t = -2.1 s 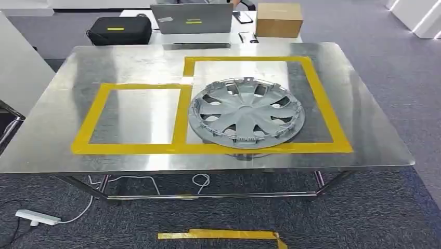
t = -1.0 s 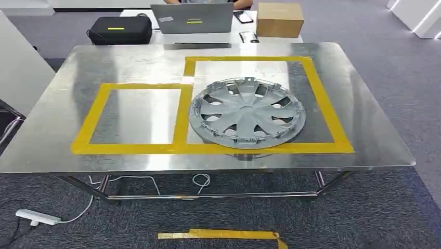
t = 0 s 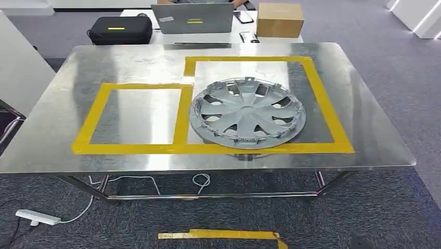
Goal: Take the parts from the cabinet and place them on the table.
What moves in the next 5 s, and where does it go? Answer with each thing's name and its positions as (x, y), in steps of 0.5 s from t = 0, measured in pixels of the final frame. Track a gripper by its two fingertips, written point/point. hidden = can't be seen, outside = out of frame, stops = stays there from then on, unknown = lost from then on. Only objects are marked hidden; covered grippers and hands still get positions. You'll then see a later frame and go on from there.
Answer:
right gripper: outside outside (329, 243)/(322, 248) (324, 238)/(319, 244) (320, 231)/(316, 238) (321, 229)/(316, 237) (321, 226)/(317, 234) (322, 226)/(317, 233) (322, 222)/(314, 229) (322, 219)/(312, 225) (323, 216)/(310, 223)

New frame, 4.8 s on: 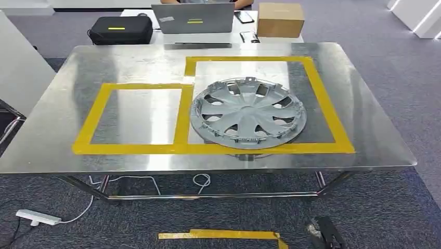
right gripper: (322, 217)/(310, 223) (323, 216)/(311, 222) (323, 215)/(312, 221) (324, 215)/(312, 221) (325, 215)/(313, 221) (324, 214)/(313, 222) (326, 218)/(316, 226) (326, 223)/(314, 232) stops

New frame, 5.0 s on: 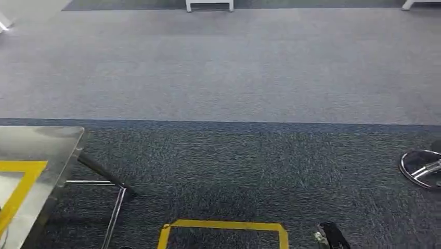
left gripper: (125, 248)/(129, 248) (124, 246)/(128, 248) (123, 246)/(127, 248) (123, 244)/(127, 247) (120, 242)/(125, 247) (115, 243)/(121, 247) (111, 243)/(118, 247) (114, 238)/(120, 244) (119, 235)/(123, 243) (121, 236)/(126, 244) (122, 236)/(127, 244)
right gripper: (328, 223)/(317, 232) (323, 225)/(312, 235) (324, 224)/(313, 235) (321, 220)/(311, 231) (322, 224)/(311, 234) (327, 233)/(314, 240) (332, 239)/(316, 244) (332, 235)/(317, 242) (334, 232)/(319, 240) stops

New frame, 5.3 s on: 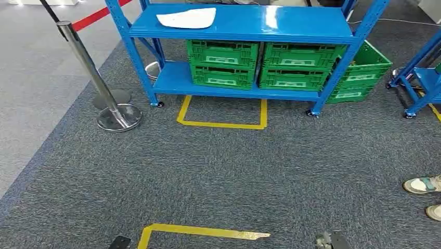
right gripper: (337, 232)/(321, 239) (333, 230)/(318, 238) (335, 228)/(321, 237) (332, 229)/(318, 238) (330, 230)/(316, 239) (329, 230)/(314, 239) (331, 229)/(318, 238) (324, 232)/(310, 240) (327, 232)/(313, 240) (323, 231)/(309, 238) (322, 231)/(309, 239)

